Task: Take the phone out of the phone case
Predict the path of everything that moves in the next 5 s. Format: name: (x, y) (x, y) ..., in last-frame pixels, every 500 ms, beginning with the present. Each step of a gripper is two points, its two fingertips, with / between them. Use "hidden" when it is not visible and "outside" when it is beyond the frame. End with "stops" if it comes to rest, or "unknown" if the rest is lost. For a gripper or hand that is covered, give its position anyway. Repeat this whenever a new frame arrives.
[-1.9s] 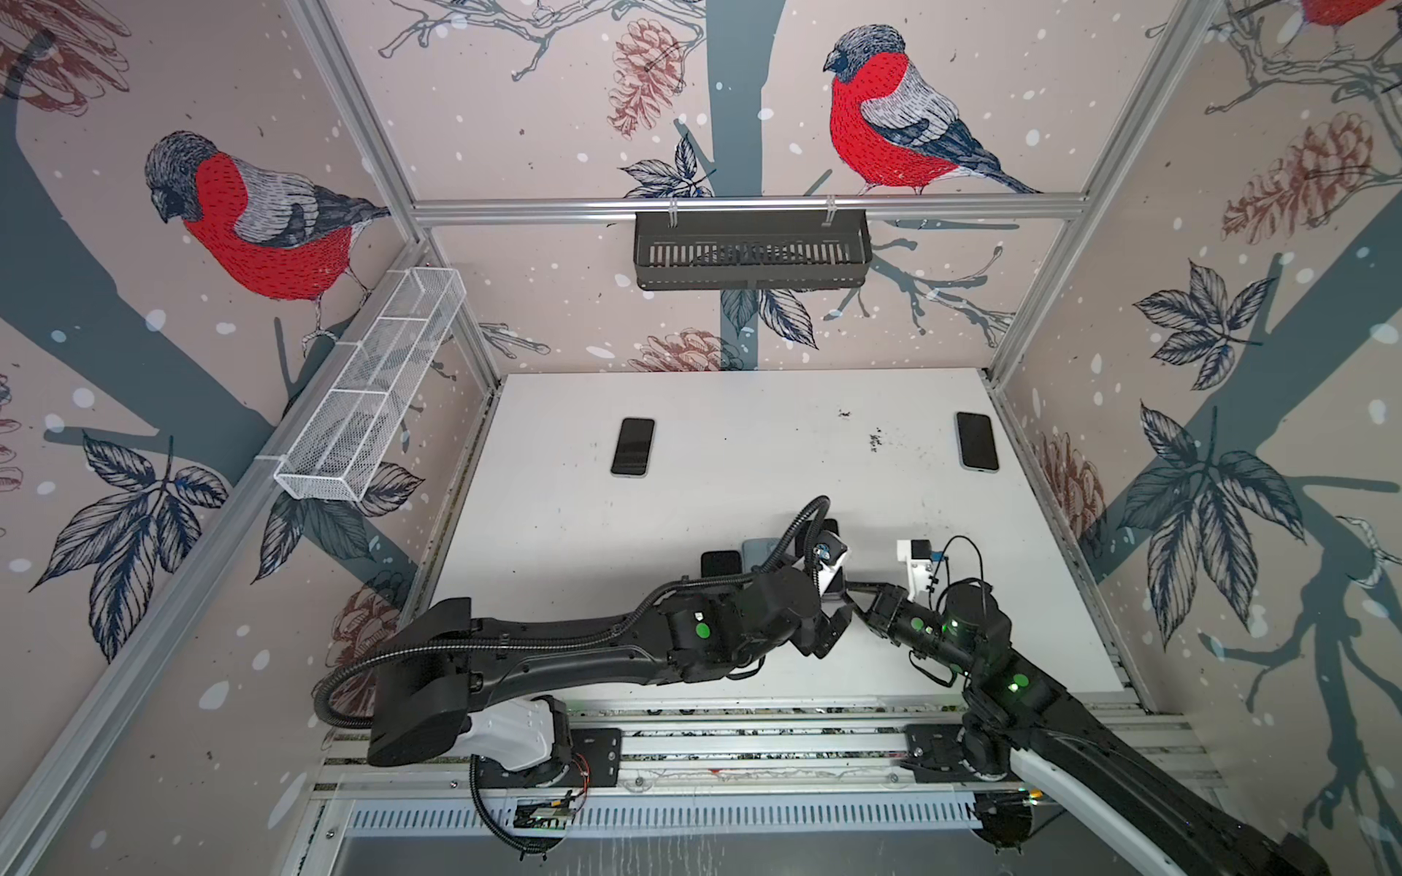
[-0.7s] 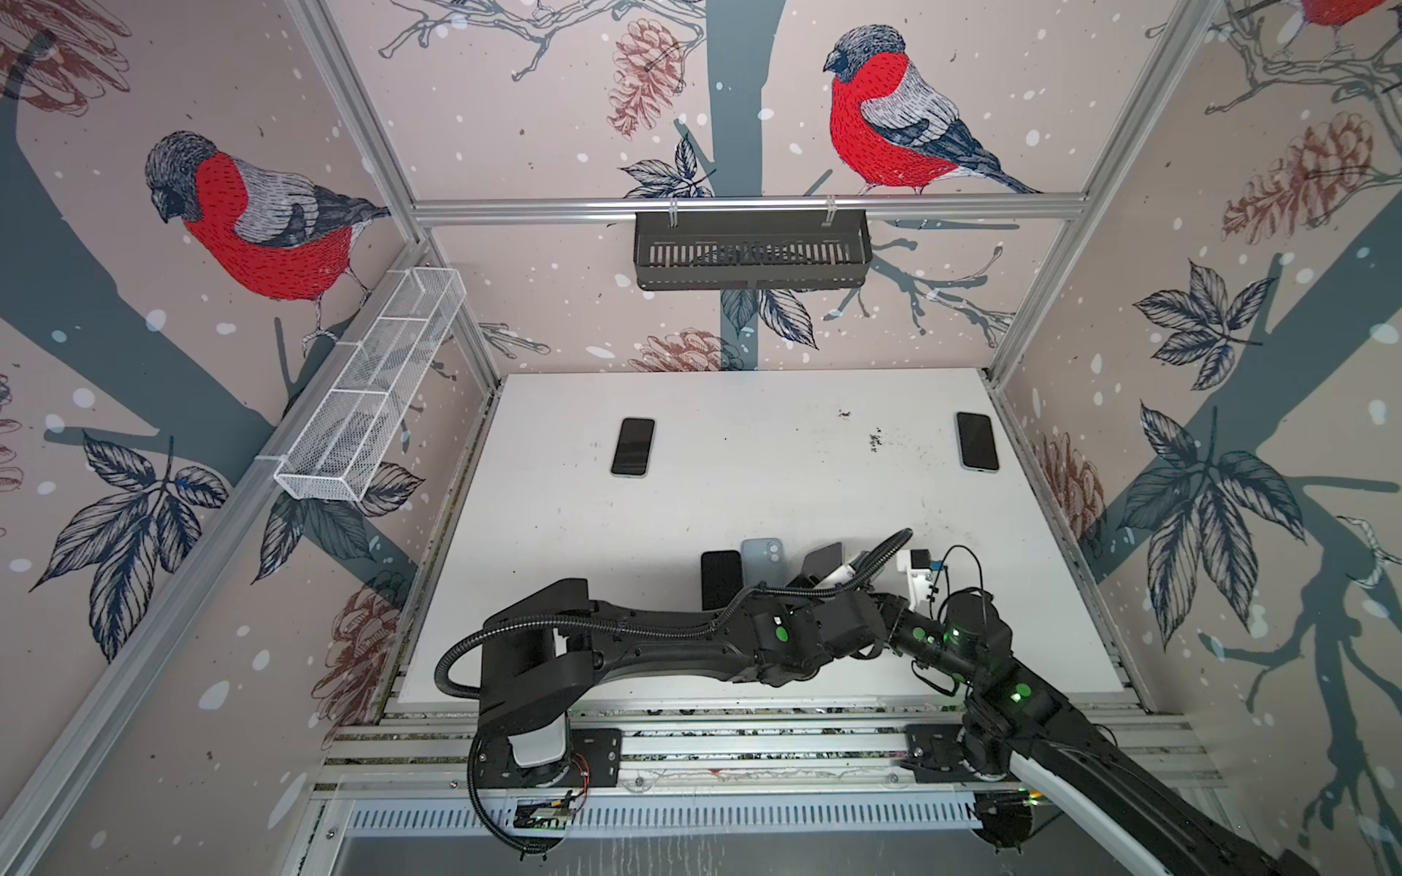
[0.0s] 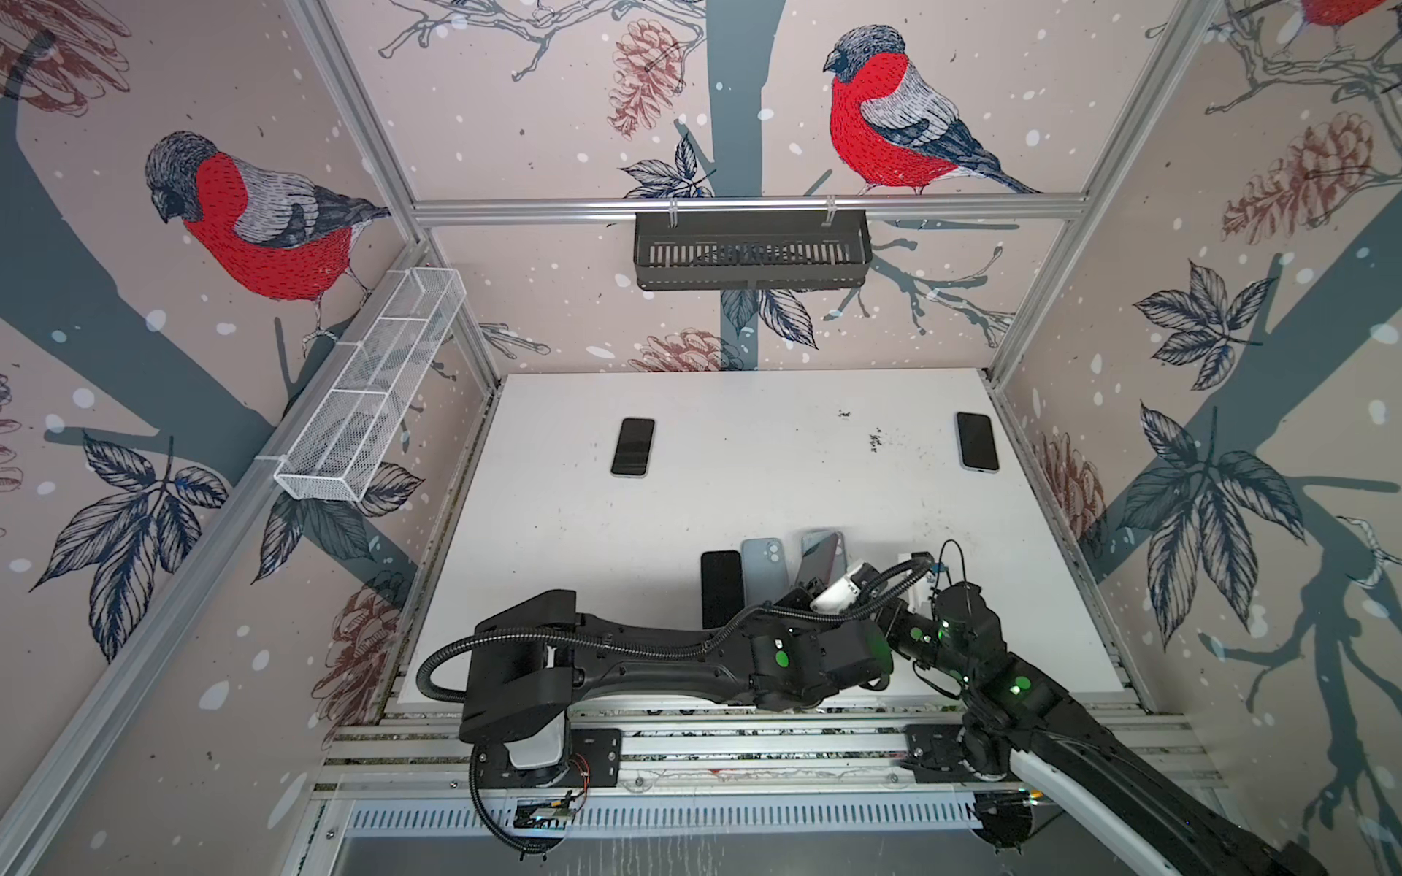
light blue phone case: (826, 565) (865, 550) (874, 556) (876, 574) (872, 576) (864, 575) (857, 578) stops
robot's left gripper: (817, 580)/(821, 584) (806, 576)/(809, 579) (825, 591)/(827, 594) (827, 585)/(833, 594) (820, 580)/(843, 609) (813, 576)/(841, 610) (772, 556)/(820, 587) (739, 551)/(800, 575) (725, 555)/(789, 577) (723, 556)/(787, 578) (710, 554)/(775, 575)
robot's right gripper: (846, 602)/(848, 604) (879, 585)/(882, 587) (890, 588)/(893, 590) (893, 604)/(896, 606) (890, 605)/(893, 607) (885, 601)/(889, 603) (880, 607)/(884, 609) (871, 613)/(875, 615) (870, 607)/(873, 608) (855, 598)/(881, 606) (862, 542)/(911, 556)

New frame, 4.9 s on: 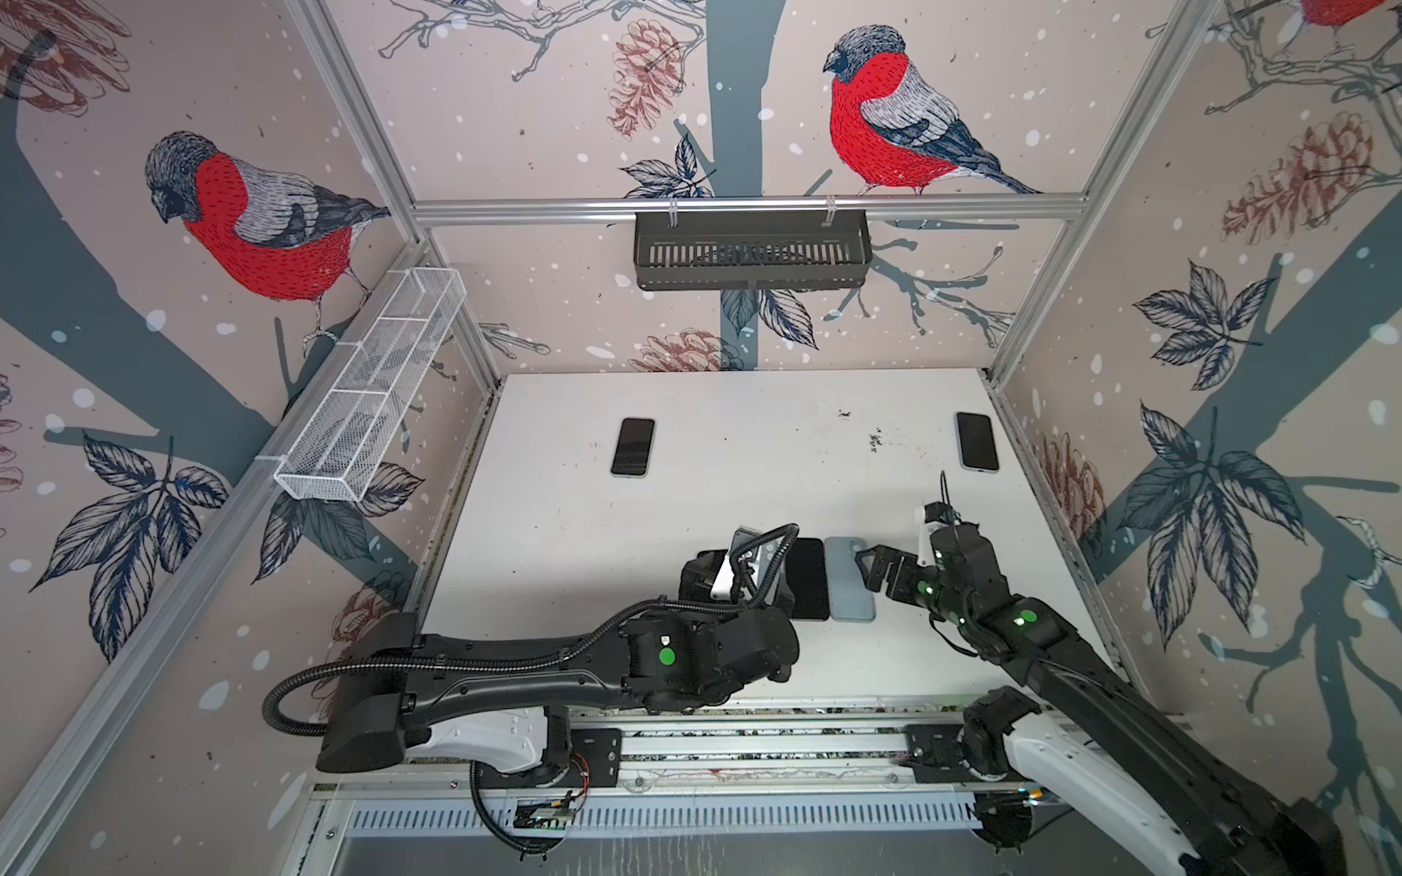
black phone in a pale case: (633, 445) (633, 445) (633, 445) (633, 445) (633, 445) (633, 445) (631, 448) (634, 459) (658, 456) (699, 464) (714, 469)
robot's left gripper: (714, 556)/(779, 577) (648, 525)/(714, 529) (591, 464)/(647, 464) (601, 448)/(649, 453) (611, 441)/(654, 446) (616, 436)/(655, 440) (622, 435)/(653, 438) (620, 447)/(654, 447) (646, 438)/(678, 431) (686, 449)/(717, 441) (697, 454)/(728, 446)
robot's right gripper: (857, 556)/(904, 569) (875, 506)/(929, 517) (833, 523)/(882, 524) (773, 560)/(820, 543) (735, 569)/(781, 545) (723, 569)/(769, 543) (725, 567)/(771, 541) (737, 563)/(782, 541) (726, 535)/(768, 517) (698, 501)/(729, 491) (710, 492)/(713, 491)

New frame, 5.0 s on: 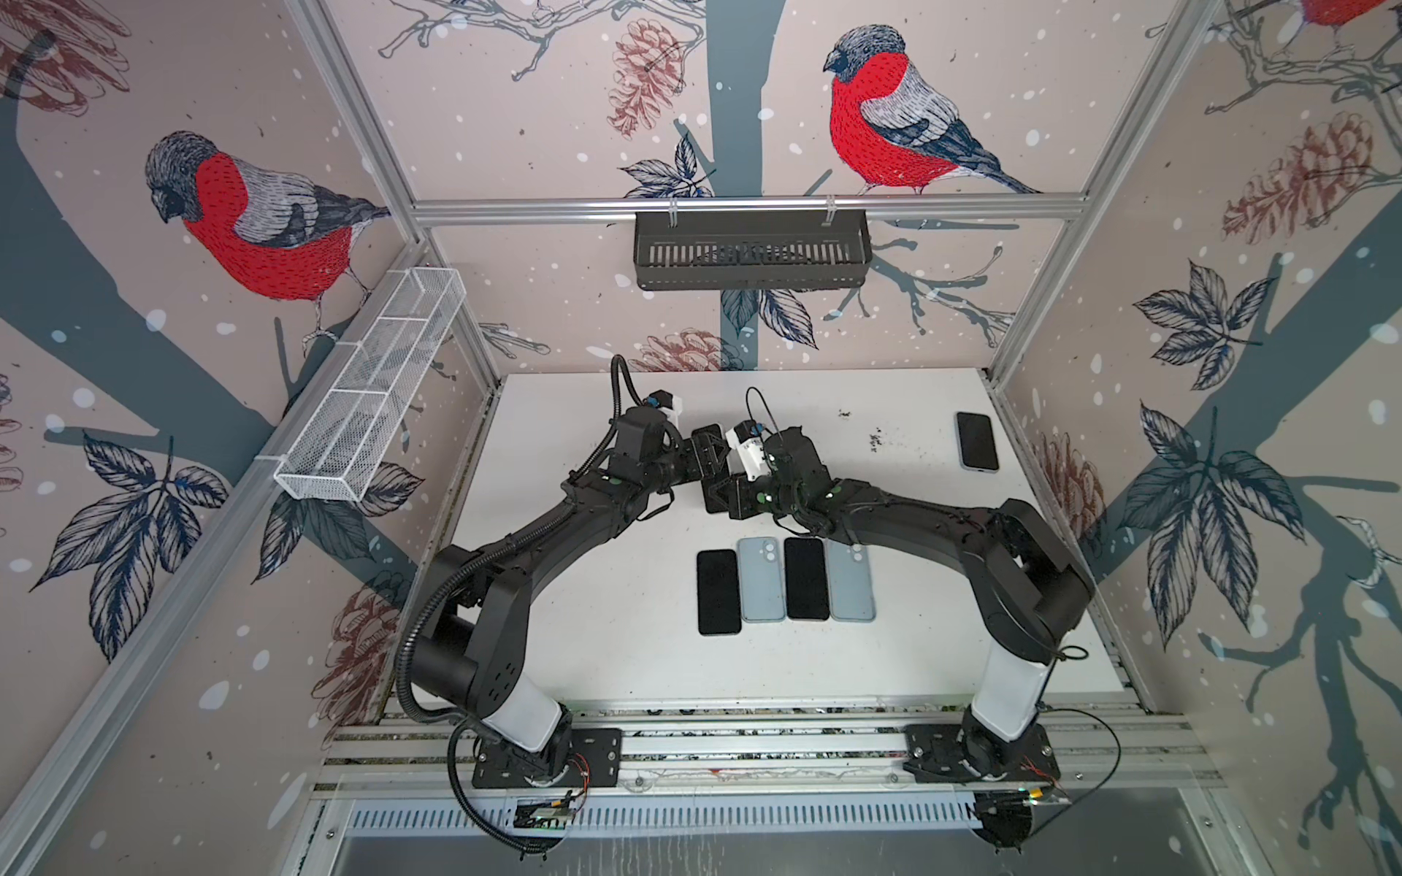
black phone in a pale case: (714, 469) (780, 484) (786, 509) (792, 534) (791, 547) (791, 548) (752, 512) (726, 509) (723, 512) (732, 521) (734, 521)
robot's left gripper: (697, 454)/(728, 446) (693, 426)/(735, 438) (712, 466)/(739, 501) (745, 516)/(753, 564) (774, 530)/(775, 549) (775, 537)/(775, 543) (721, 496)/(724, 497) (688, 517)/(689, 515) (686, 519)/(685, 517) (696, 525)/(695, 523) (697, 526)/(696, 524)
robot's right gripper: (710, 492)/(713, 491) (778, 508)/(782, 506) (794, 533)/(796, 527) (798, 555)/(799, 549) (795, 565)/(796, 559) (795, 571)/(796, 558) (827, 505)/(860, 469) (816, 539)/(830, 537) (800, 566)/(800, 557) (785, 561)/(785, 555) (780, 556)/(780, 552)

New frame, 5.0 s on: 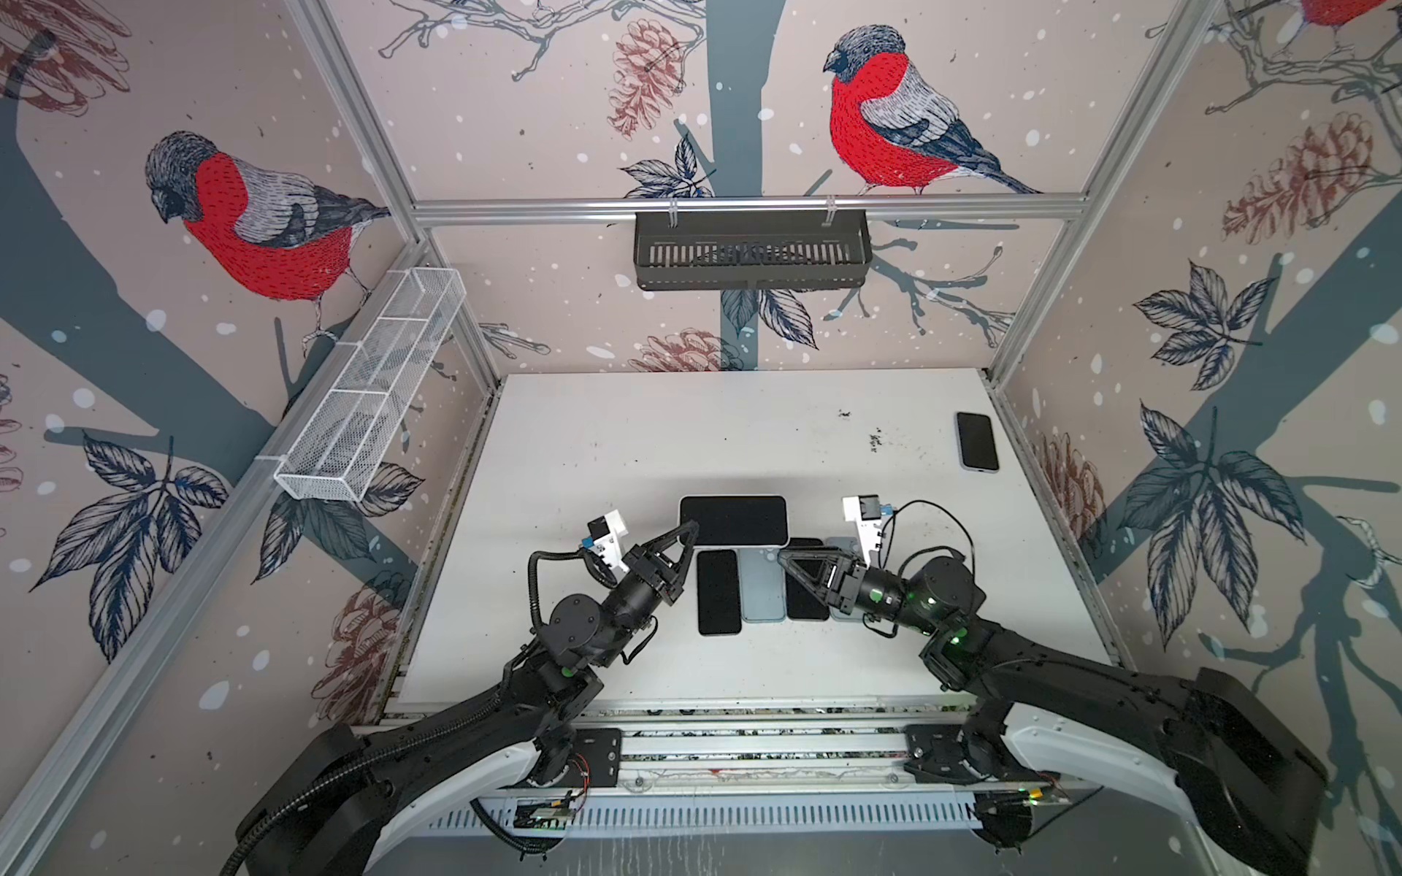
robot's right gripper: (780, 556)/(780, 552) (777, 551)/(777, 549) (778, 549)/(778, 547) (779, 565)/(779, 564) (775, 577)/(777, 574) (807, 572)/(830, 547) (785, 584)/(787, 569) (776, 574)/(776, 570) (757, 574)/(758, 570) (794, 563)/(816, 549) (796, 601)/(798, 581)

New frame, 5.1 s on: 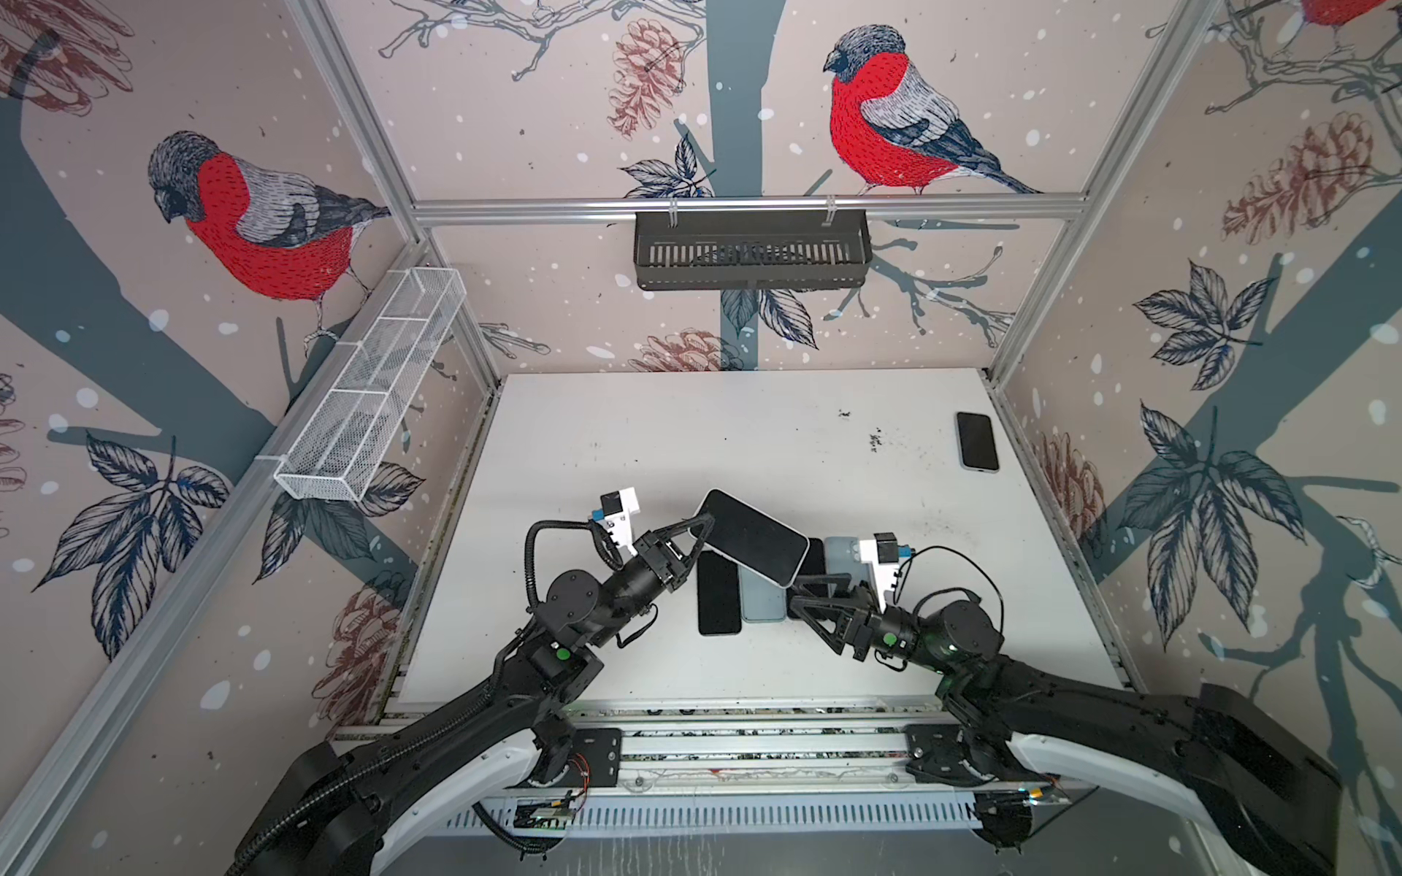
black phone in a pale case: (754, 539) (756, 537) (753, 530) (766, 526) (766, 530) (762, 529) (760, 524) (760, 522) (760, 520) (757, 503) (734, 485)
robot's left gripper: (711, 518)/(711, 517) (714, 519)/(714, 517) (711, 512)/(711, 510) (713, 498)/(714, 496) (725, 512)/(725, 510) (723, 511)/(722, 510) (720, 513)/(719, 512) (720, 512)/(719, 511) (722, 501)/(722, 500) (728, 492)/(728, 490) (695, 468)/(696, 467)
robot's right gripper: (794, 601)/(793, 581) (780, 585)/(778, 577) (768, 579)/(768, 575) (778, 551)/(782, 544) (813, 552)/(839, 534) (800, 589)/(799, 570) (800, 568)/(796, 559) (794, 565)/(793, 563) (780, 576)/(780, 572) (780, 545)/(783, 541) (824, 512)/(864, 501)

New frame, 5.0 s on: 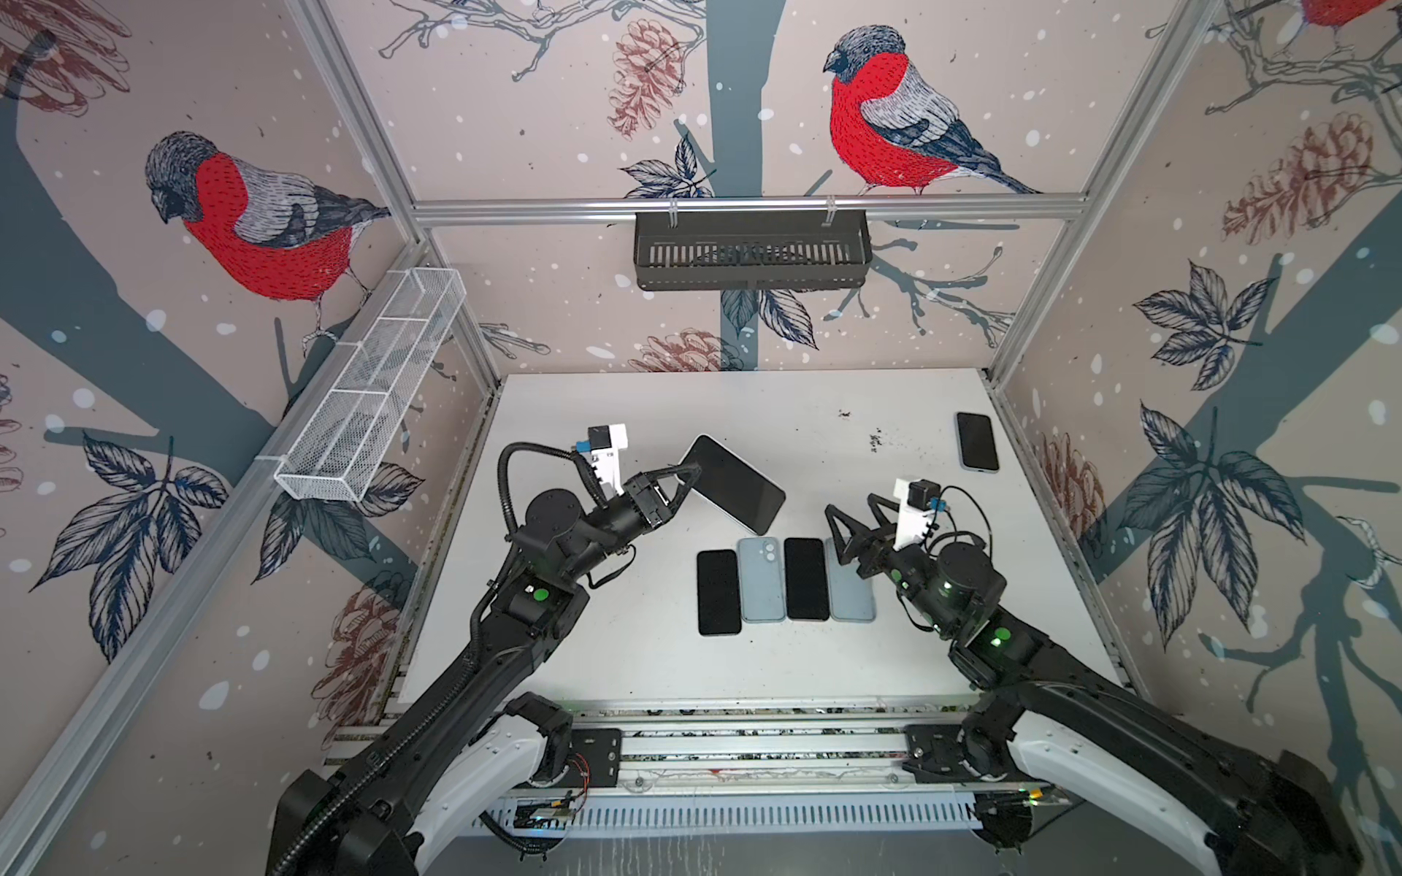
black phone in a pale case: (732, 484) (751, 512) (751, 531) (757, 545) (758, 542) (761, 538) (766, 535) (772, 524) (779, 518) stops
robot's left gripper: (698, 467)/(700, 466) (737, 482)/(740, 486) (749, 514)/(751, 520) (753, 524)/(754, 531) (754, 523)/(755, 529) (757, 520)/(758, 526) (761, 515)/(763, 520) (752, 488)/(752, 491) stops
robot's right gripper: (828, 508)/(868, 497) (804, 540)/(834, 499) (794, 579)/(800, 540) (783, 579)/(784, 549) (782, 570)/(782, 551) (786, 555)/(787, 538) (794, 522)/(811, 488) (821, 517)/(839, 497) (826, 547)/(835, 527) (833, 559)/(836, 535) (822, 562)/(825, 539)

